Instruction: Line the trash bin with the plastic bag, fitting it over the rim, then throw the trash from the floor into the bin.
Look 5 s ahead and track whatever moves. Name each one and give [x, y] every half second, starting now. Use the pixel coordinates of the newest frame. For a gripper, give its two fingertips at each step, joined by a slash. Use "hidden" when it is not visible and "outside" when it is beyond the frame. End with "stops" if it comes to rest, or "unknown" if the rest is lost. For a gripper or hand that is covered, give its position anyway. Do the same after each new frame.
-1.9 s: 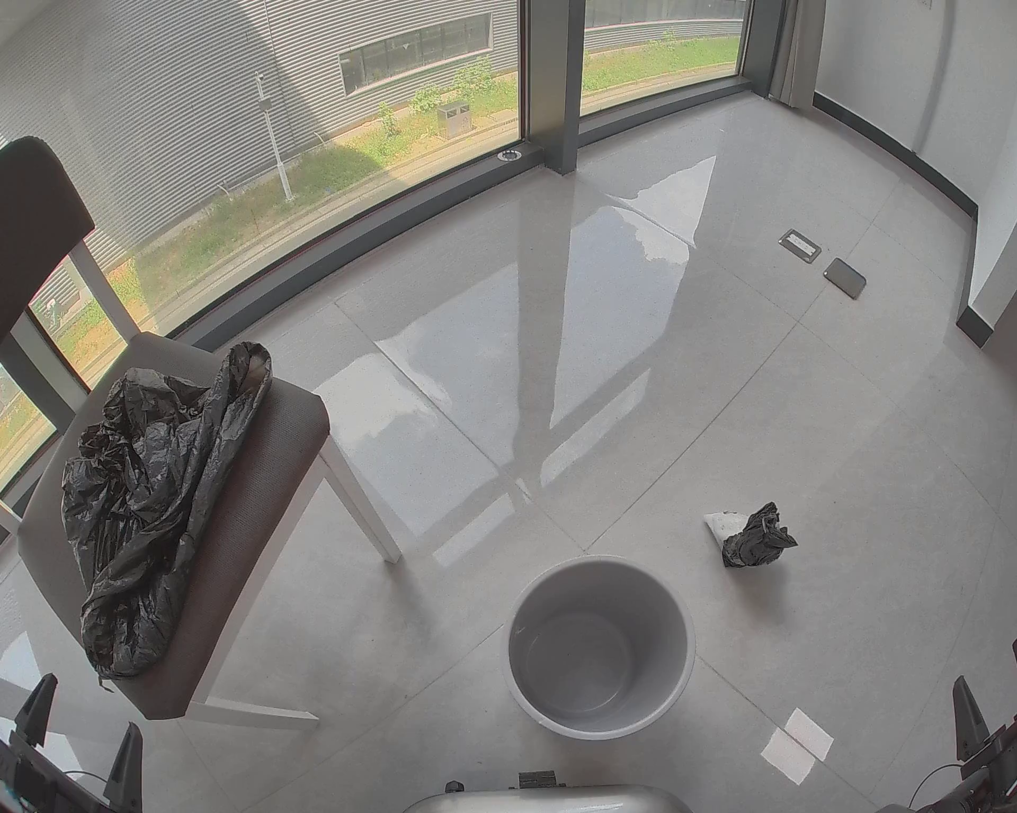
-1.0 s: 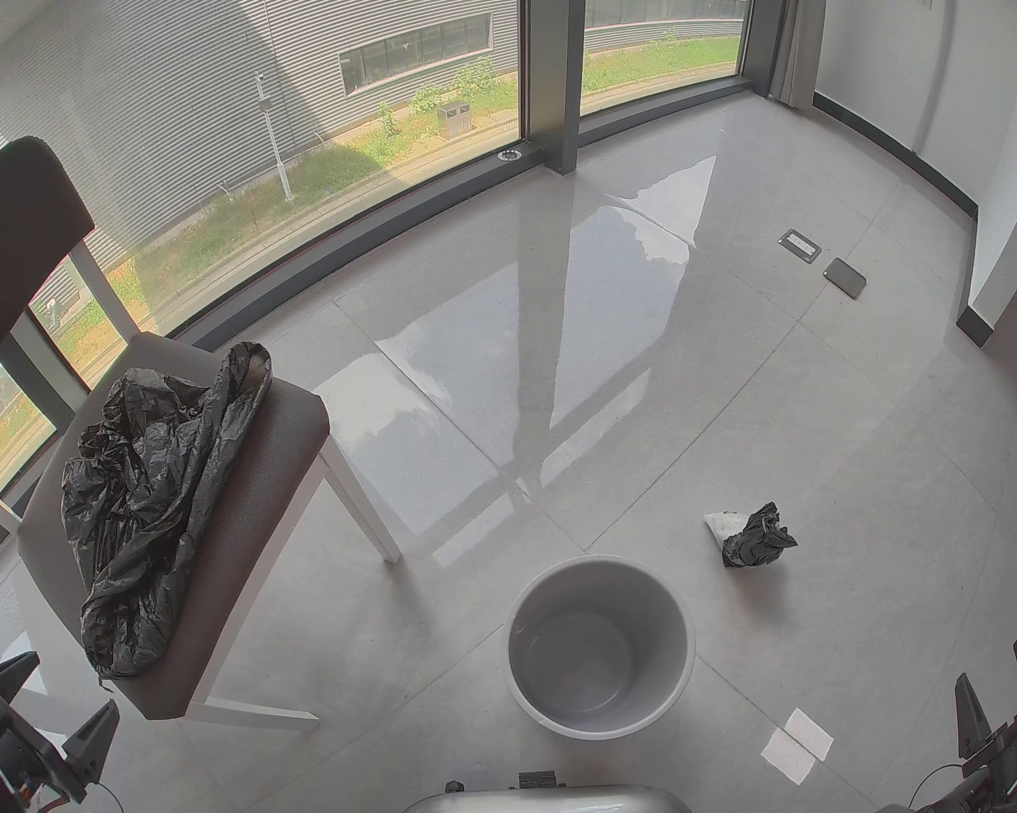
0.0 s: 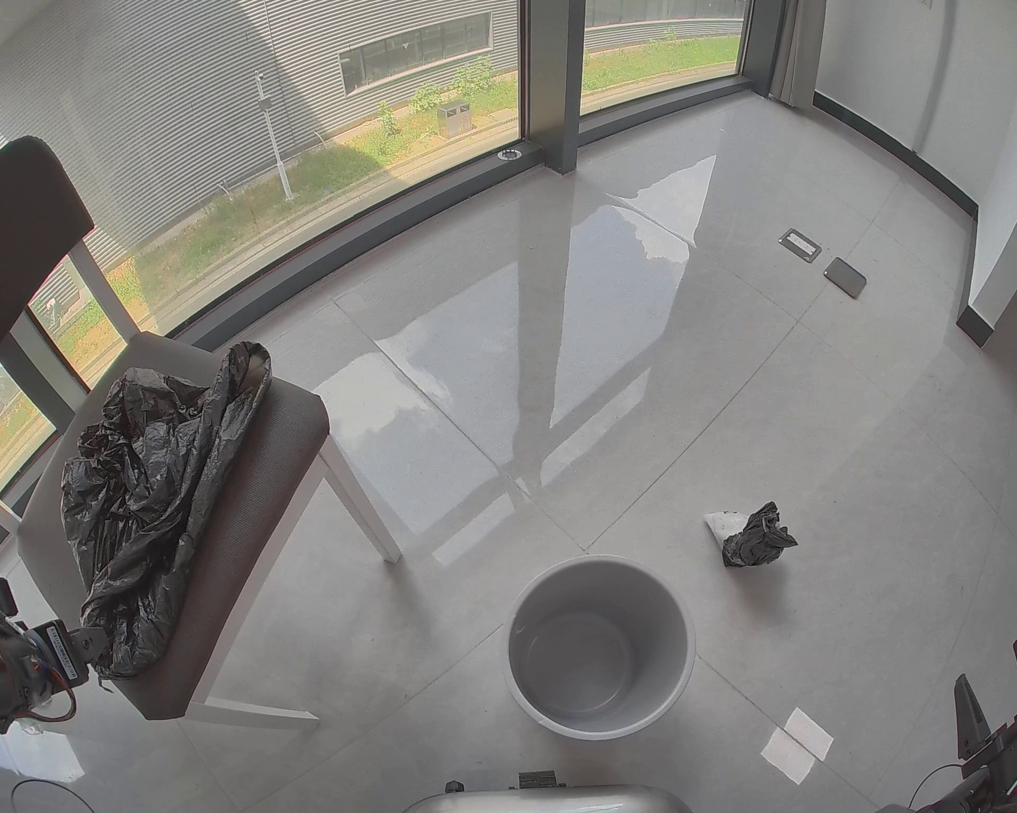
black plastic bin bag: [154, 497] [154, 497] [154, 497] [153, 497] [168, 477] [162, 493] [188, 484] [256, 395] [328, 329] [381, 299] [400, 273]
robot's left gripper: [42, 663]/[102, 643] [53, 637]/[111, 614] [67, 646]/[126, 624] [103, 646]/[106, 645] [78, 568]/[81, 567] [35, 542]/[38, 543] [24, 499]/[26, 501] [69, 265]/[72, 265] [203, 187]/[207, 184] [296, 132]/[302, 128] [314, 105]/[320, 100]
robot's right gripper: [965, 670]/outside [966, 669]/outside [966, 669]/outside [966, 669]/outside [963, 673]/[1016, 640] [952, 684]/[1009, 641] [1009, 626]/outside [915, 653]/[964, 589] [838, 587]/[896, 524] [691, 534]/[764, 468] [517, 548]/[601, 476]

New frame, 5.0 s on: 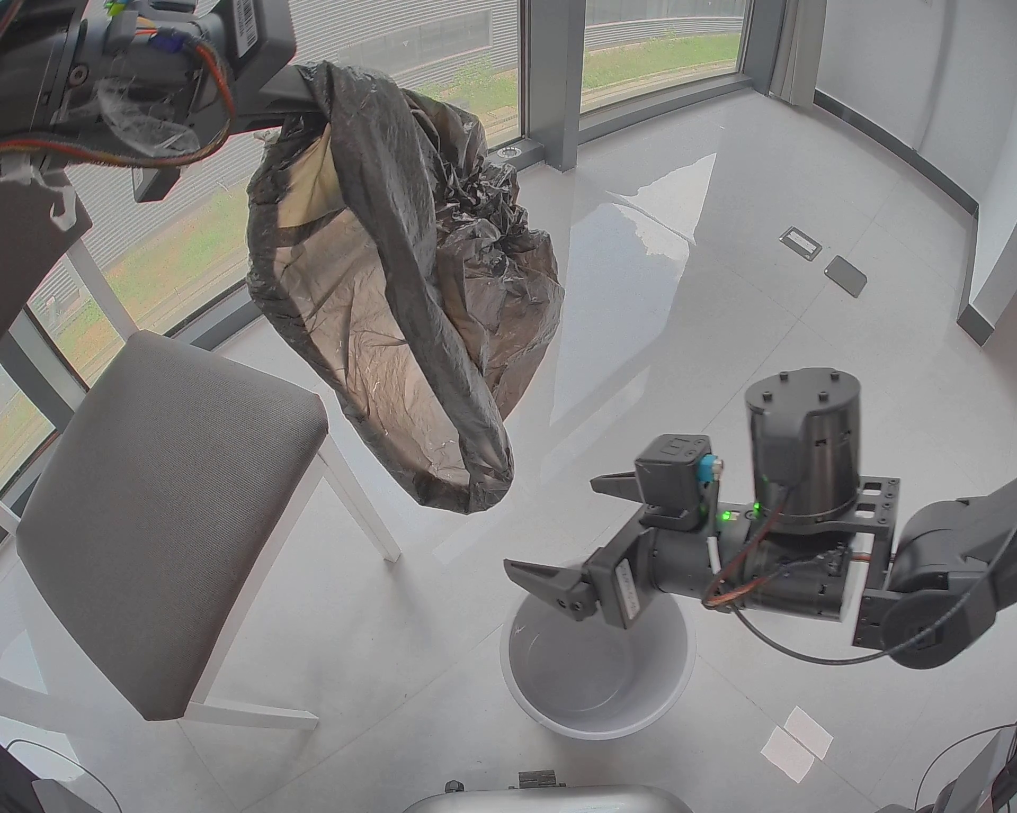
black plastic bin bag: [400, 273] [400, 269] [399, 262] [400, 262] [404, 397] [501, 659] [545, 682] [580, 683] [586, 656] [578, 640] [584, 633]
robot's left gripper: [314, 105]/[320, 100] [322, 99]/[328, 95] [327, 94]/[333, 89] [327, 98]/[332, 93] [312, 273]/[318, 271] [343, 598]/[349, 600] [377, 641]/[382, 643] [471, 624]/[476, 626] [502, 596]/[507, 597] [504, 596]/[509, 597] [515, 595]/[520, 595]
robot's right gripper: [517, 548]/[601, 476] [465, 476]/[547, 427] [442, 450]/[522, 410] [494, 424]/[497, 422] [507, 550]/[510, 547] [601, 732]/[605, 728] [680, 771]/[683, 767] [661, 751]/[664, 748] [632, 707]/[635, 704] [609, 671]/[612, 669] [634, 669]/[670, 640]

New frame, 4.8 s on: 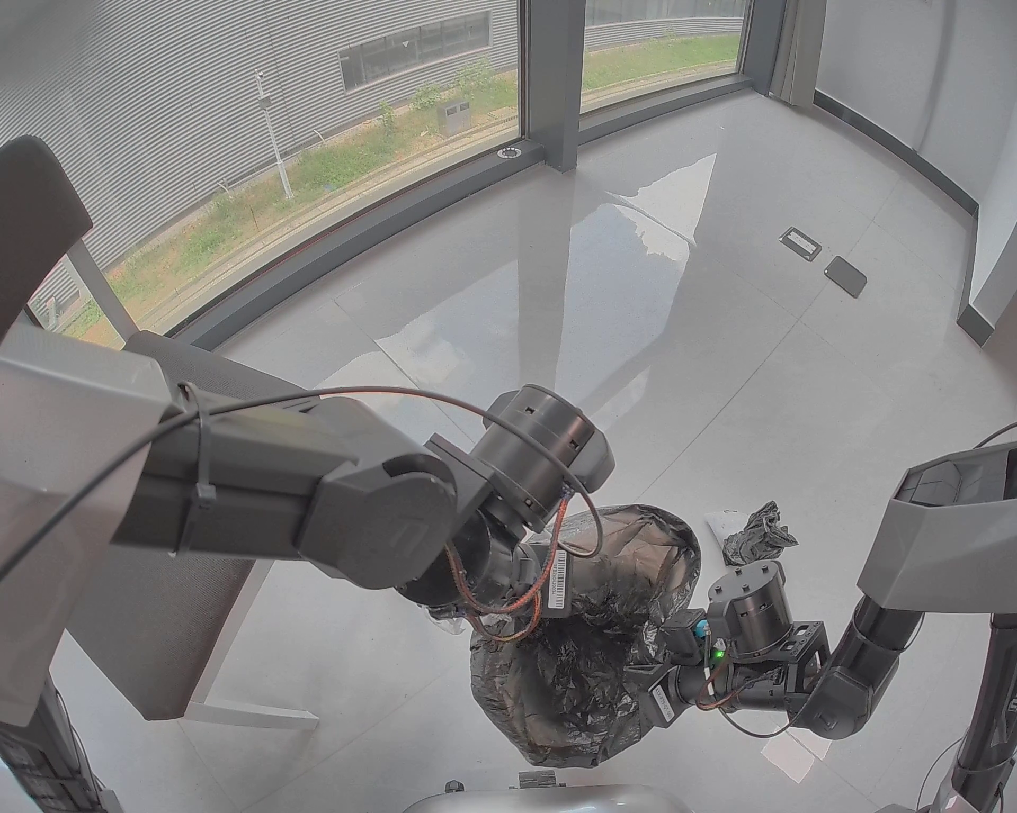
black plastic bin bag: [582, 632] [588, 636] [594, 639] [601, 643] [604, 644] [608, 645] [609, 636] [606, 631] [597, 635] [593, 636] [587, 641]
robot's left gripper: [512, 592]/[517, 593] [517, 595]/[522, 596] [545, 595]/[550, 595] [545, 593]/[550, 593] [538, 591]/[543, 592] [538, 591]/[543, 591] [540, 574]/[545, 574] [521, 523]/[525, 523] [496, 554]/[500, 553] [500, 566]/[505, 566] [468, 553]/[548, 543]
robot's right gripper: [630, 661]/[633, 658] [643, 669]/[703, 625] [659, 671]/[719, 626] [648, 644]/[697, 610] [690, 634]/[693, 632] [720, 633]/[723, 631] [708, 631]/[765, 584] [730, 619]/[789, 569] [730, 613]/[789, 562] stops

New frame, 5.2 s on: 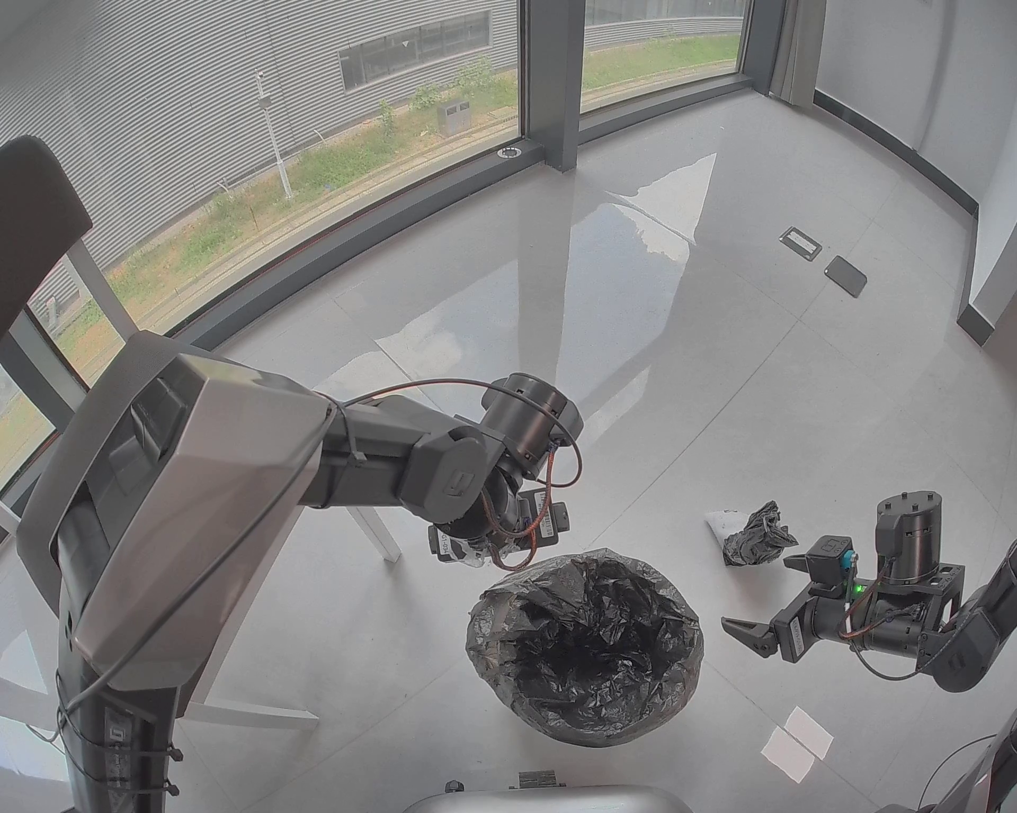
crumpled black and white trash: [750, 535] [750, 535] [750, 535] [750, 535] [750, 535] [750, 535] [750, 535] [752, 538] [748, 515] [664, 503] [639, 583]
robot's left gripper: [462, 543]/[553, 529] [442, 550]/[545, 543] [406, 499]/[525, 487] [372, 462]/[494, 437] [333, 453]/[455, 423] [321, 450]/[443, 418] [316, 447]/[437, 415] [316, 446]/[436, 414] [313, 451]/[434, 419] [289, 475]/[405, 449] [276, 469]/[388, 445]
robot's right gripper: [729, 611]/[789, 559] [736, 618]/[796, 566] [787, 601]/[842, 561] [782, 571]/[833, 542] [768, 538]/[817, 517] [752, 531]/[800, 513] [770, 524]/[785, 518] [780, 526]/[782, 525] [788, 493]/[790, 491] [724, 481]/[727, 478] [694, 552]/[697, 548]

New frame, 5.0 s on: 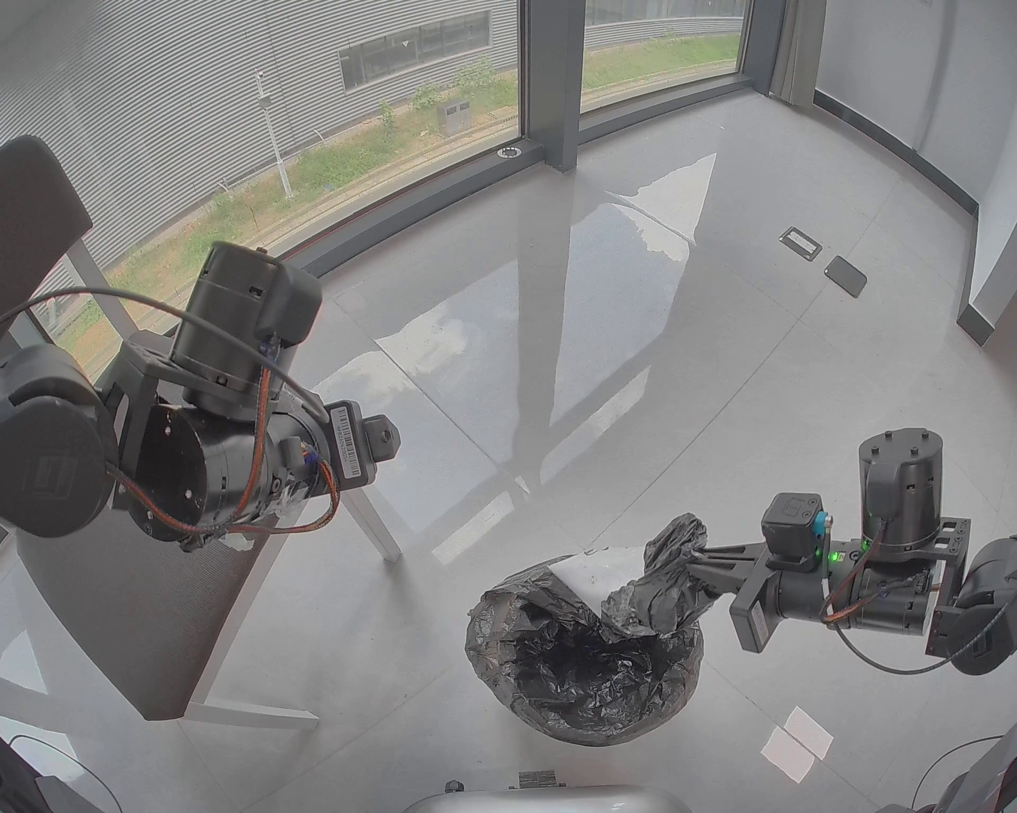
crumpled black and white trash: [639, 583] [620, 634] [596, 654] stops
robot's left gripper: [276, 469]/[388, 445] [266, 465]/[374, 439] [243, 451]/[345, 420] [234, 451]/[334, 418] [181, 421]/[276, 387] [45, 385]/[130, 364] outside outside stops
robot's right gripper: [694, 552]/[697, 548] [668, 613]/[670, 610] [632, 631]/[634, 627] [588, 618]/[637, 562] [646, 494]/[716, 447] [877, 413]/[948, 381] outside outside outside [968, 668]/outside [963, 673]/[1016, 641]

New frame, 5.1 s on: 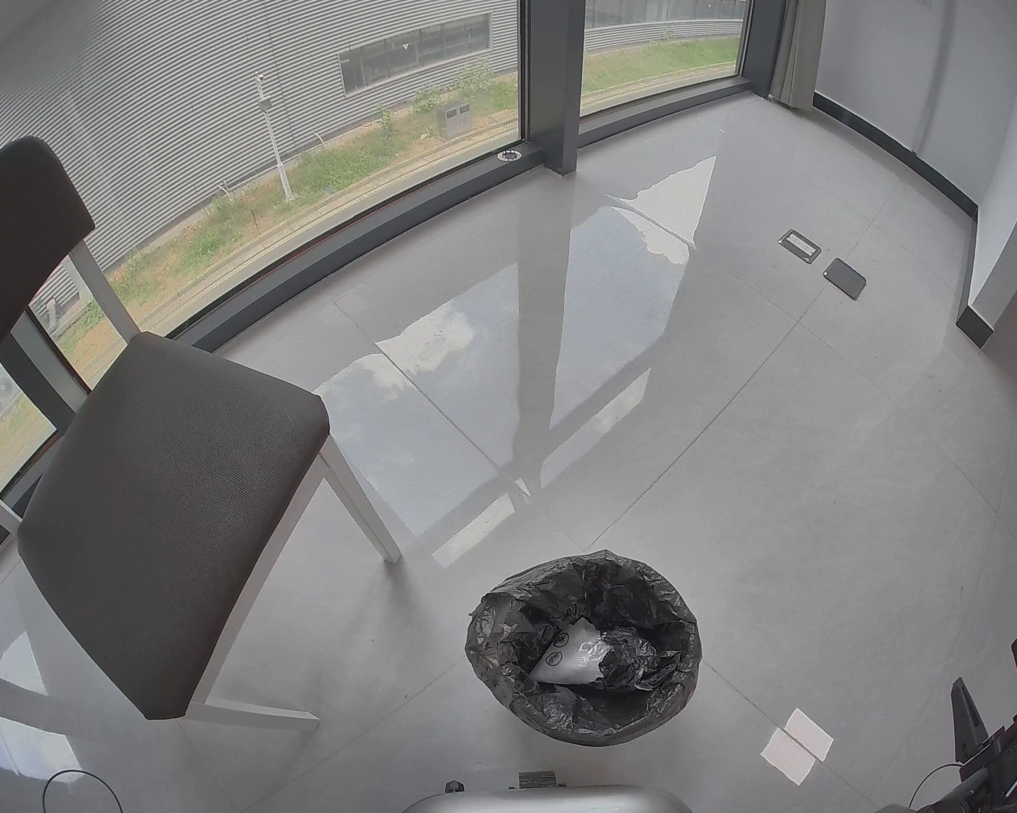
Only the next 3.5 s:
robot's left gripper: outside outside outside [48, 679]/[123, 724] [56, 685]/[132, 729] stops

